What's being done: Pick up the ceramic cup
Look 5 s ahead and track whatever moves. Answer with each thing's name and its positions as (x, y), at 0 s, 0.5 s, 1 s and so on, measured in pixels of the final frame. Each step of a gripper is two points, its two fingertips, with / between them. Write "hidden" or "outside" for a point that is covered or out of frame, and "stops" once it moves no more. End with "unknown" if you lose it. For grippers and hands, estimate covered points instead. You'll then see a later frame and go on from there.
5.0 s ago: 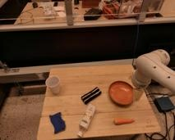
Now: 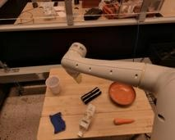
robot's right gripper: (78, 84)/(64, 71) (74, 84)/(59, 73) (72, 85)/(57, 74) (71, 86)/(55, 76) (70, 87)/(54, 78) (69, 89)/(53, 81) (67, 90)/(52, 83) (67, 91)/(51, 84) (67, 92)/(51, 85) (66, 93)/(50, 86) (65, 93)/(51, 88)

